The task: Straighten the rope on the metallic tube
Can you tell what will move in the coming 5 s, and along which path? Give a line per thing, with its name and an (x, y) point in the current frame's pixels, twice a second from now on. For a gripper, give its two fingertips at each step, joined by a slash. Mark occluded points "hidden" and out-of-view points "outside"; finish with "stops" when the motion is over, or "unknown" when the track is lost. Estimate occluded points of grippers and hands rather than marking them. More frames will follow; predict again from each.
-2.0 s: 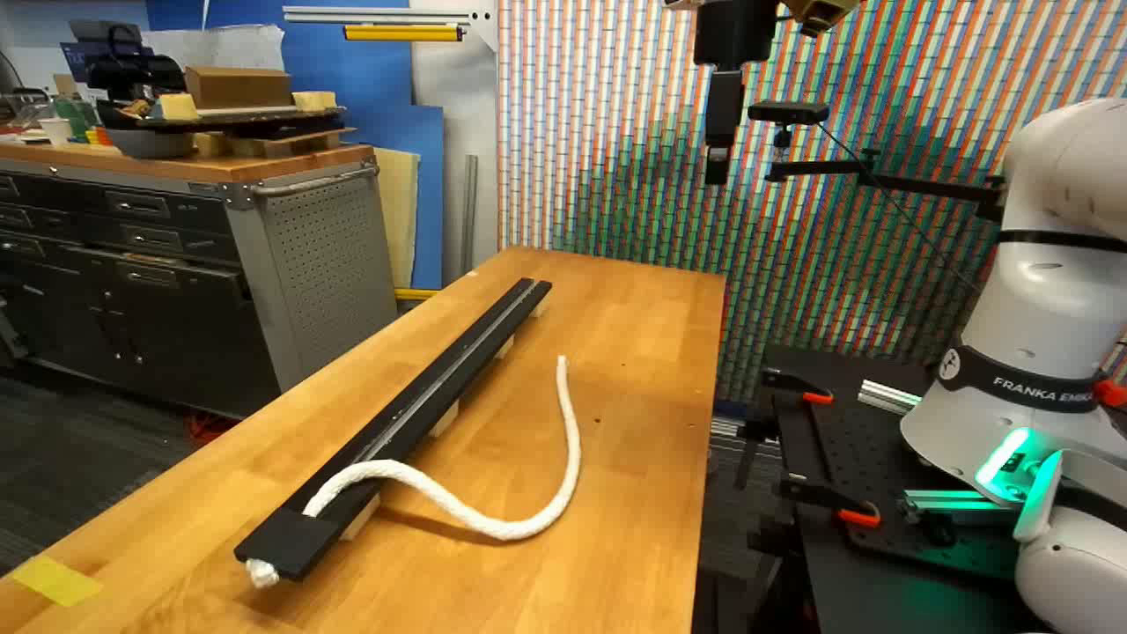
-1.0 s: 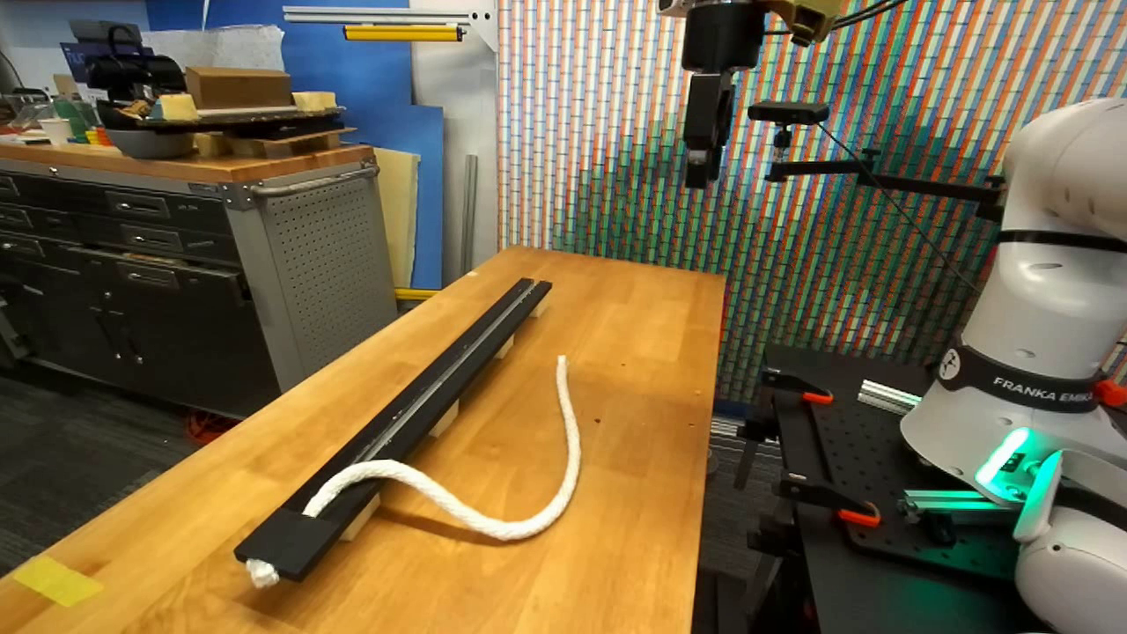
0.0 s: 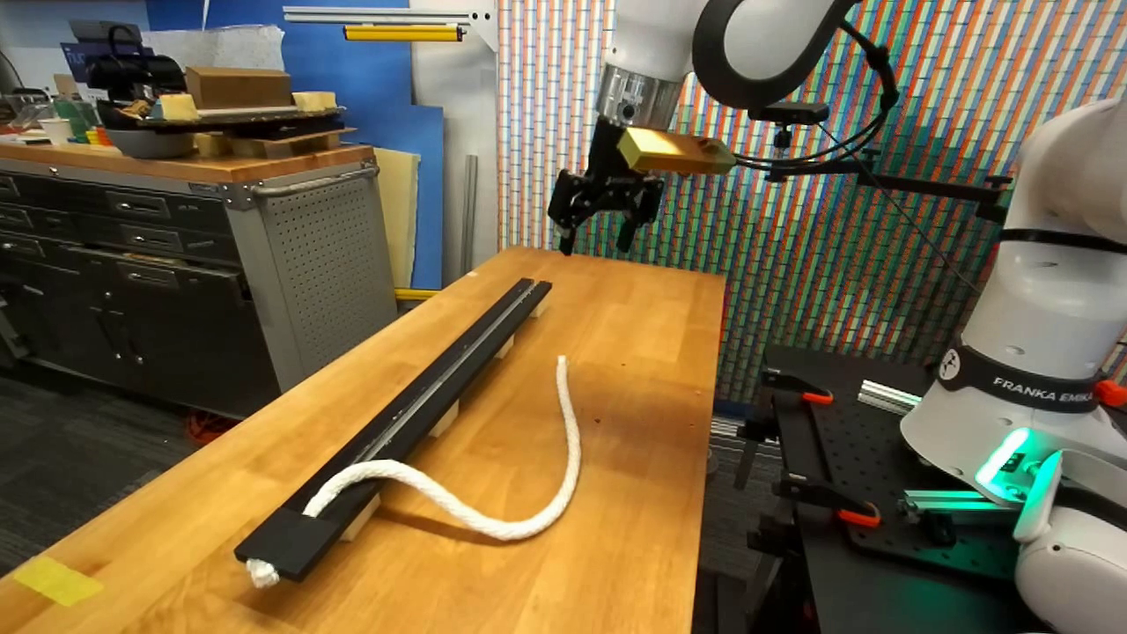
white rope: (463, 504) (463, 504) (463, 504) (463, 504) (463, 504) (463, 504) (463, 504) (463, 504) (466, 502) (463, 487) (458, 461)
gripper: (619, 250)/(567, 254) (609, 273)/(555, 280) (597, 293)/(544, 303) (592, 315)/(540, 327) (588, 331)/(538, 343) (584, 345)/(534, 356) (586, 351)/(538, 362) (576, 366)/(549, 373) (565, 370)/(560, 372) (557, 338)/(551, 339) (543, 277)/(537, 277)

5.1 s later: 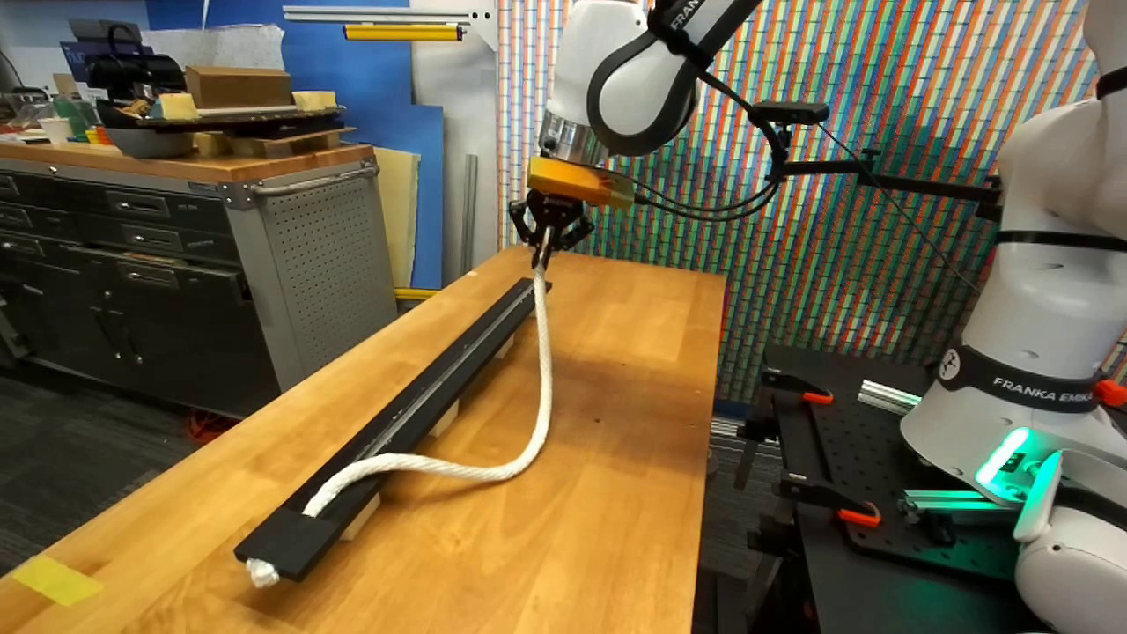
white rope: (458, 458) (454, 417) (450, 398) (447, 389) (444, 380) (441, 383) (439, 386) (436, 389) (427, 380) (429, 386) (424, 393)
gripper: (541, 269)/(535, 268) (537, 206)/(531, 203) (537, 184)/(531, 181) (531, 178)/(525, 175) (531, 178)/(525, 174) (531, 218)/(525, 215) (528, 213)/(522, 211) (537, 243)/(531, 241) (536, 243)/(531, 241) (534, 247)/(529, 246) (535, 263)/(529, 262)

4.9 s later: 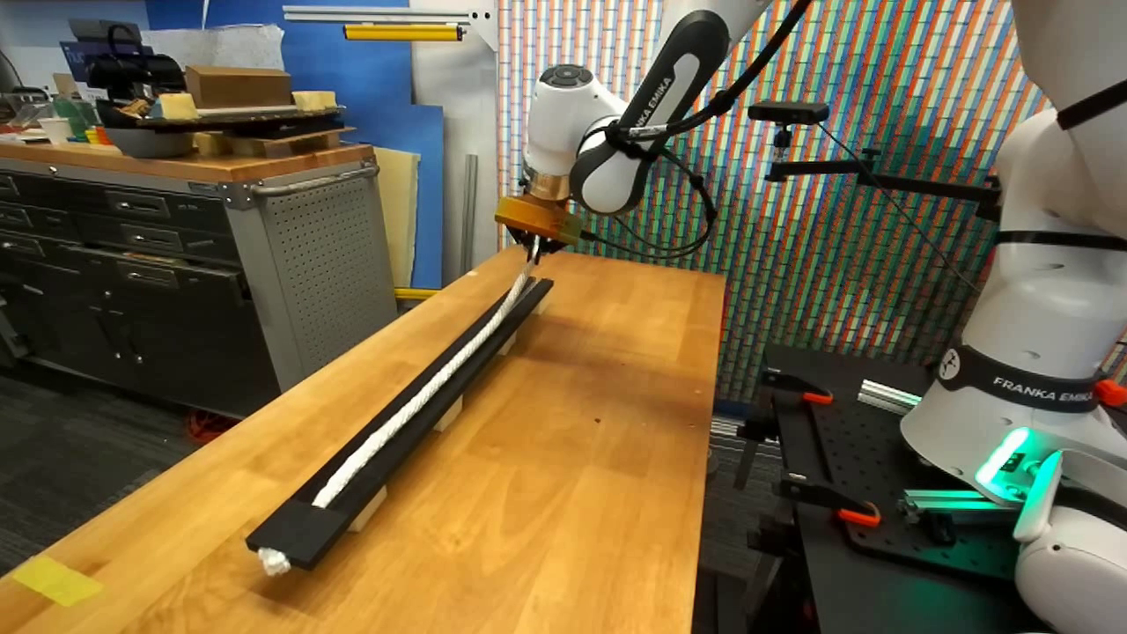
gripper: (535, 262)/(530, 261) (530, 268)/(525, 266) (535, 275)/(530, 273) (535, 279)/(529, 277) (531, 285)/(527, 283) (531, 284)/(526, 282) (543, 282)/(516, 275) (541, 270)/(503, 260) (510, 242)/(460, 235) (522, 224)/(468, 228) (551, 213)/(508, 225)

